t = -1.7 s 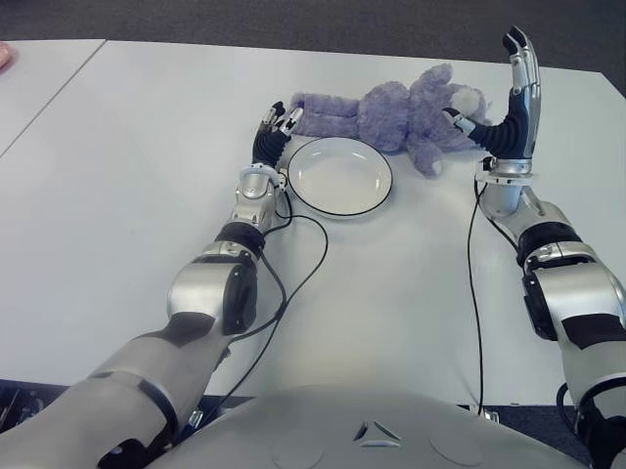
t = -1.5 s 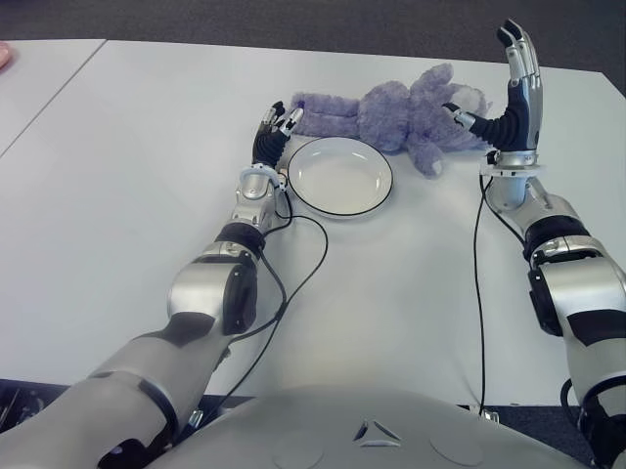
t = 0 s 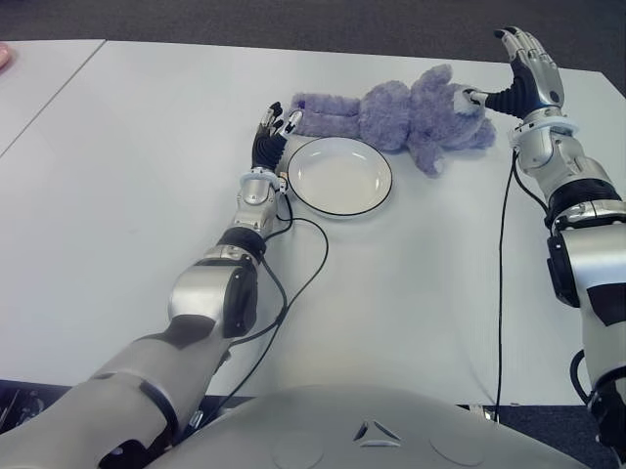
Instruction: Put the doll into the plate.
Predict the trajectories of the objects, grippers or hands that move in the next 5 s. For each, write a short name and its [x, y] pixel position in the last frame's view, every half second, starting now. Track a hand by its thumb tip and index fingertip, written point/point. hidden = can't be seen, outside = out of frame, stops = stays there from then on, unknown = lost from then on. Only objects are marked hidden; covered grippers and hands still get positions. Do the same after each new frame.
right robot hand: [465, 94]/[496, 33] [473, 86]/[491, 36] [483, 79]/[488, 38] [497, 71]/[494, 37] [498, 64]/[495, 28] [499, 58]/[497, 19] [487, 58]/[511, 0] [460, 56]/[490, 0] [435, 62]/[461, 1] [411, 77]/[430, 15] [397, 98]/[410, 40]

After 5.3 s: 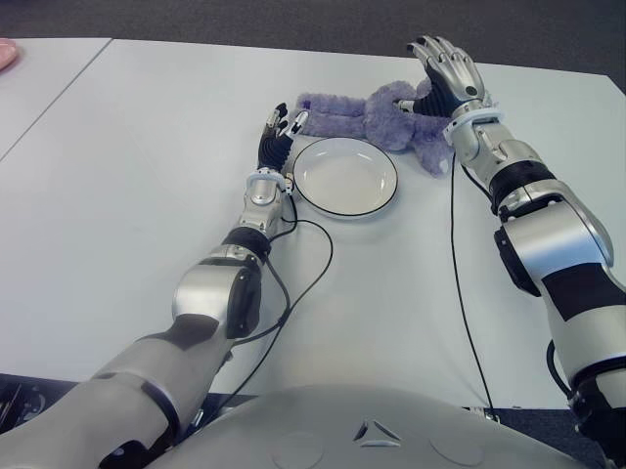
purple plush doll: [407, 119] [411, 120] [414, 121] [415, 121] [415, 121] [414, 122] [413, 124] [411, 124] [406, 126] [400, 129] [396, 130]
right robot hand: [396, 104]/[409, 47] [410, 114]/[420, 61] [426, 118]/[435, 68] [434, 118]/[441, 69] [437, 119]/[444, 70] [435, 127]/[446, 79] [432, 138]/[447, 90] [428, 143]/[442, 97] [424, 141]/[435, 104] [424, 131]/[430, 107] [423, 119]/[427, 104]

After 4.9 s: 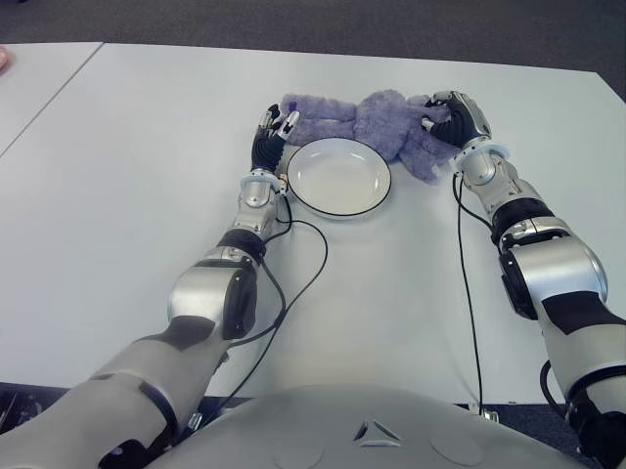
purple plush doll: [396, 130] [395, 129] [394, 125] [394, 120] [393, 115] [393, 110] [394, 98] [393, 90] [392, 83] [382, 70] [370, 67]
left robot hand: [296, 112]/[276, 106] [296, 112]/[276, 105] [296, 111]/[276, 104] [296, 111]/[276, 104] [295, 110]/[277, 104] [292, 109]/[273, 103] [282, 106]/[263, 102] [266, 103]/[248, 100] [250, 100]/[232, 100] [245, 100]/[228, 100] [244, 100]/[227, 100]
right robot hand: [424, 120]/[427, 105] [423, 117]/[427, 102] [424, 110]/[427, 98] [426, 102]/[428, 92] [428, 94]/[429, 86] [430, 84]/[430, 77] [435, 66]/[433, 60] [437, 54]/[433, 49] [437, 38]/[434, 31] [430, 18]/[425, 10] [414, 7]/[408, 2]

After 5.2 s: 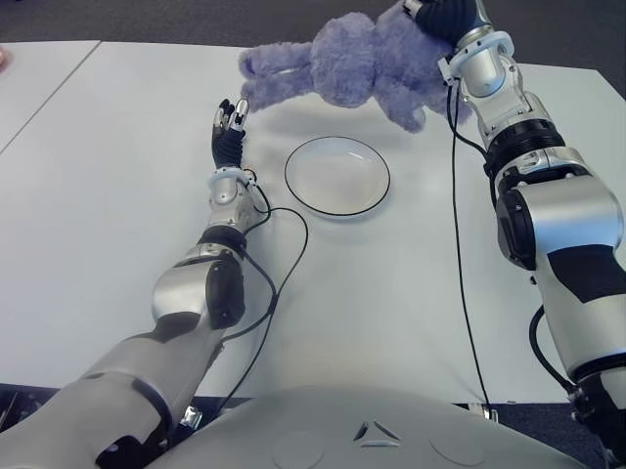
purple plush doll: [365, 66] [344, 67] [342, 94] [344, 124] [343, 133] [342, 135] [342, 137] [342, 136] stops
right robot hand: [407, 3]/[401, 0] [381, 0]/[374, 0] [355, 10]/[346, 6] [330, 23]/[320, 14] [328, 59]/[318, 50] [328, 78]/[317, 69] [330, 91]/[319, 83] [331, 89]/[320, 81] [330, 57]/[320, 48] [327, 39]/[317, 29] [324, 40]/[315, 29]

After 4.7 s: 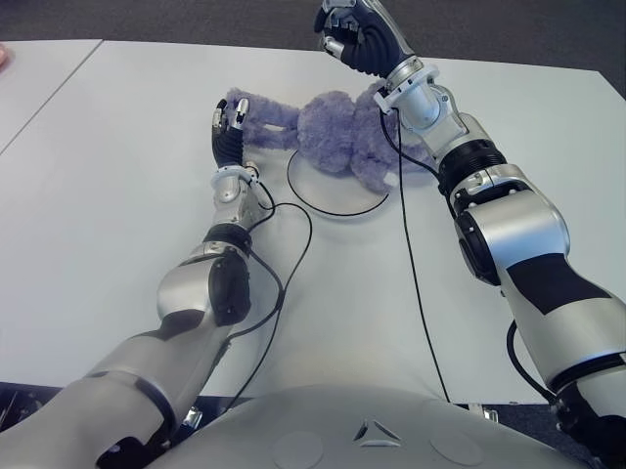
right robot hand: [326, 40]/[316, 29] [323, 37]/[322, 24] [322, 21]/[356, 0] outside outside [524, 0]/[558, 0] [494, 33]/[527, 14] [462, 76]/[490, 49] [443, 98]/[466, 79] [427, 112]/[443, 97] [428, 116]/[440, 107]

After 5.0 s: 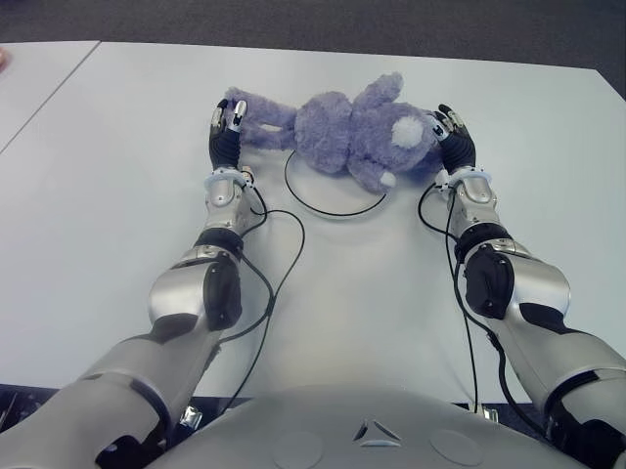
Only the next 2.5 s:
left robot hand: [242, 102]/[225, 101] [242, 102]/[224, 101] [250, 107]/[226, 102] [256, 113]/[228, 102] [260, 117]/[229, 103] [262, 119]/[230, 104]
right robot hand: [428, 116]/[440, 107] [429, 120]/[441, 109] [429, 122]/[441, 111] [428, 126]/[440, 112] [428, 132]/[439, 114] [427, 135]/[439, 115]

